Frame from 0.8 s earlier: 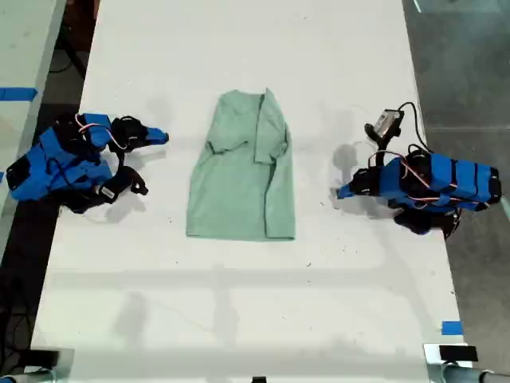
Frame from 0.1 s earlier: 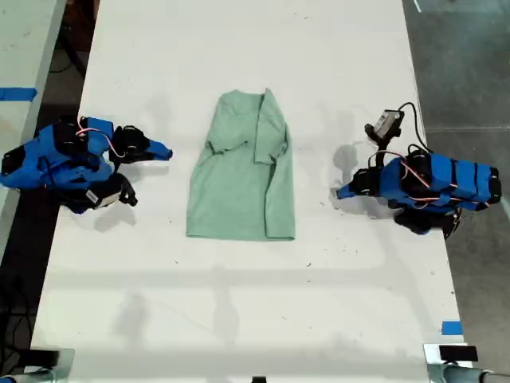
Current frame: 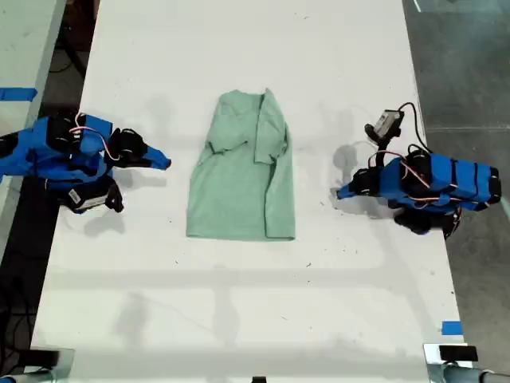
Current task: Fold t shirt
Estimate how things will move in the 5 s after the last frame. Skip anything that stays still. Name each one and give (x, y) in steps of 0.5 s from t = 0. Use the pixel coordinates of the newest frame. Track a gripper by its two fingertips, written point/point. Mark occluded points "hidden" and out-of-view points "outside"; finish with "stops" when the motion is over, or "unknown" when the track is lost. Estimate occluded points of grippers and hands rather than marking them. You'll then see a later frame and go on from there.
light green t-shirt: (243, 171) (243, 171) (242, 171) (240, 171) (242, 174) (250, 177) (254, 176) stops
robot's left gripper: (170, 170)/(170, 170) (186, 201)/(193, 201) (193, 200)/(201, 200) (190, 200)/(190, 200) (203, 198)/(203, 198) (232, 203)/(232, 203) (243, 207)/(244, 207) (252, 205)/(257, 205) (251, 205)/(256, 205) (255, 197)/(260, 198) (214, 155)/(219, 154)

